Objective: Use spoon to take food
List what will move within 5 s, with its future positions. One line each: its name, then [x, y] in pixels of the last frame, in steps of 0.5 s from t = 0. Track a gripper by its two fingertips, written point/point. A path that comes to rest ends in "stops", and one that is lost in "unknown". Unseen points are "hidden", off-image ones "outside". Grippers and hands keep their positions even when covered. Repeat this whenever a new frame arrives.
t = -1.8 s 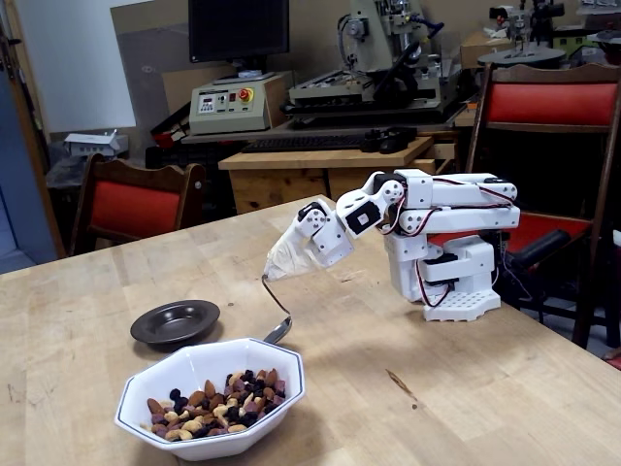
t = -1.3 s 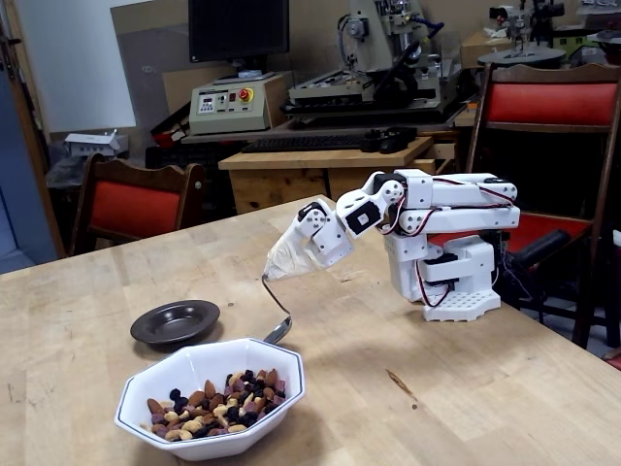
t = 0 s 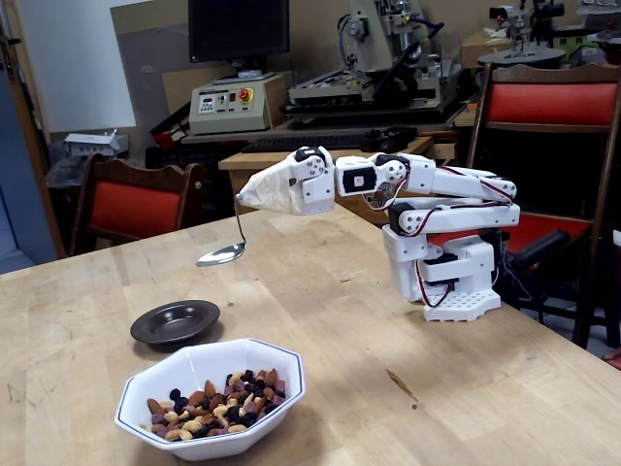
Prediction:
bent metal spoon: [228, 245] [247, 263] [265, 282] [264, 297] [259, 312] [253, 318] [252, 317] [264, 329] [247, 343] [254, 353] [254, 363]
gripper: [242, 179]/[242, 179] [262, 208]/[262, 208] [279, 215]/[279, 215] [269, 200]/[269, 200] [251, 245]/[251, 245] [252, 256]/[252, 256] [258, 259]/[258, 259] [278, 267]/[278, 267] [244, 280]/[244, 280] [257, 316]/[257, 316] [263, 337]/[263, 337]

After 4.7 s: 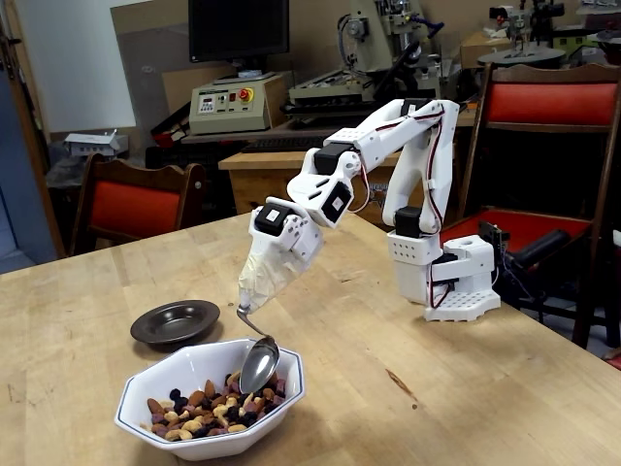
bent metal spoon: [257, 357] [252, 367] [246, 375] [236, 378] [225, 380] [215, 385] [212, 387] [214, 378] [207, 367] [198, 360] [181, 310]
cashew nut: [217, 400] [216, 401] [214, 402] [213, 402] [209, 403] [204, 404] [203, 405] [203, 399] [198, 388] [187, 380] [164, 328]
gripper: [261, 319]/[261, 319] [269, 359]/[269, 359] [256, 363]/[256, 363] [233, 367]/[233, 367] [213, 356]/[213, 356] [193, 350]/[193, 350] [210, 356]/[210, 356] [205, 312]/[205, 312] [206, 304]/[206, 304] [192, 296]/[192, 296] [183, 232]/[183, 232]

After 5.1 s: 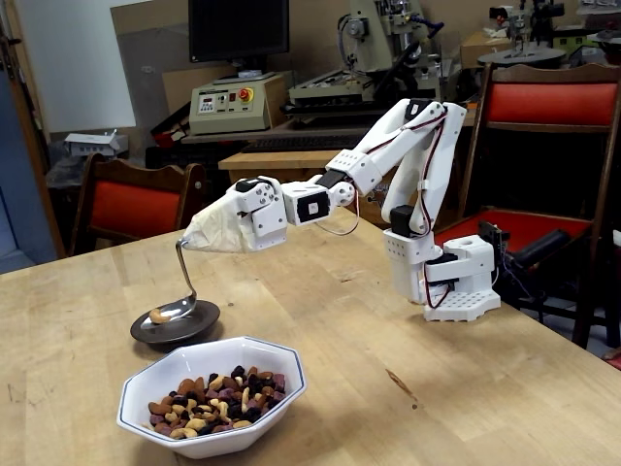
bent metal spoon: [178, 299] [163, 284] [162, 268] [160, 252] [173, 278] [176, 275] [187, 277] [194, 279] [187, 288] [184, 292] [196, 294]
cashew nut: [159, 317] [146, 300] [146, 281] [146, 262] [158, 288] [160, 284] [171, 290] [178, 293] [175, 307] [177, 318] [172, 319]
gripper: [184, 224]/[184, 224] [172, 213]/[172, 213] [163, 198]/[163, 198] [164, 191]/[164, 191] [166, 219]/[166, 219] [168, 215]/[168, 215] [176, 231]/[176, 231] [177, 232]/[177, 232] [169, 246]/[169, 246] [169, 247]/[169, 247] [171, 241]/[171, 241]

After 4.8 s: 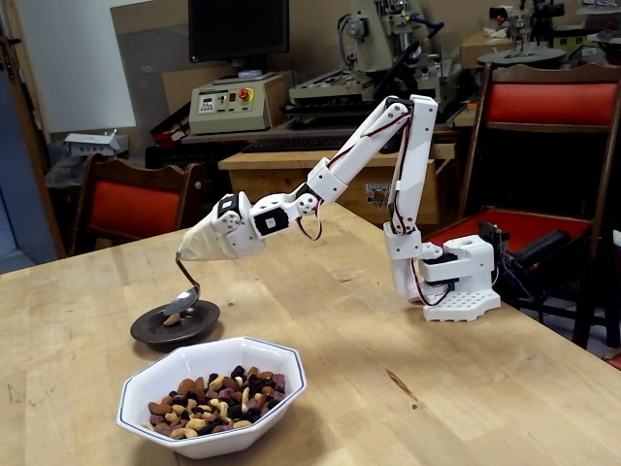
bent metal spoon: [184, 292] [213, 296] [244, 295] [284, 313] [298, 318] [298, 318] [298, 318] [298, 318] [296, 318] [272, 305] [248, 291]
gripper: [169, 247]/[169, 247] [199, 243]/[199, 243] [232, 236]/[232, 236] [266, 253]/[266, 253] [287, 278]/[287, 278] [295, 296]/[295, 296] [295, 296]/[295, 296] [295, 296]/[295, 296] [291, 294]/[291, 294] [260, 264]/[260, 264] [245, 223]/[245, 223]

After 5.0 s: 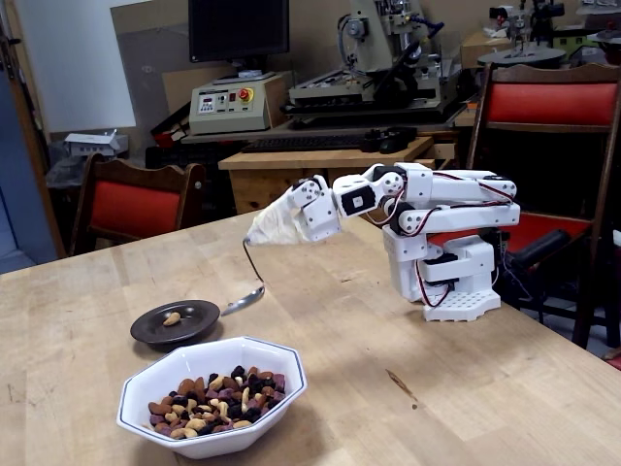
bent metal spoon: [248, 291] [236, 250] [244, 260] [255, 271] [277, 293] [277, 293] [263, 275] [266, 297] [267, 306] [268, 308] [270, 323]
gripper: [245, 223]/[245, 223] [244, 179]/[244, 179] [257, 189]/[257, 189] [264, 202]/[264, 202] [278, 220]/[278, 220] [277, 220]/[277, 220] [273, 198]/[273, 198] [268, 229]/[268, 229] [269, 230]/[269, 230] [269, 230]/[269, 230] [279, 284]/[279, 284]

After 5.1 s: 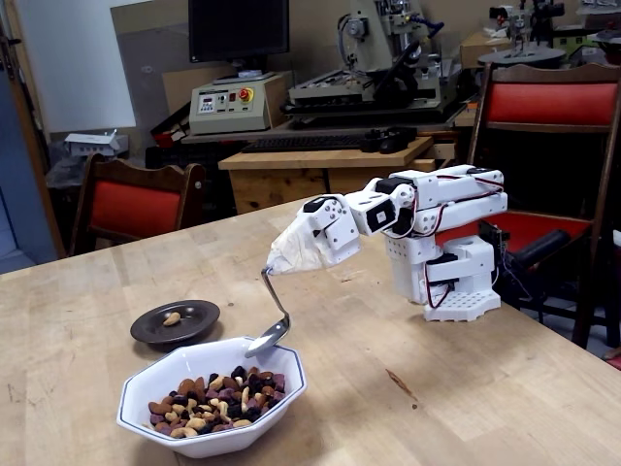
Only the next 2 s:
bent metal spoon: [271, 326] [271, 326] [251, 291] [251, 303] [258, 322]
gripper: [278, 283]/[278, 283] [277, 279]/[277, 279] [264, 212]/[264, 212] [259, 237]/[259, 237] [238, 255]/[238, 255]

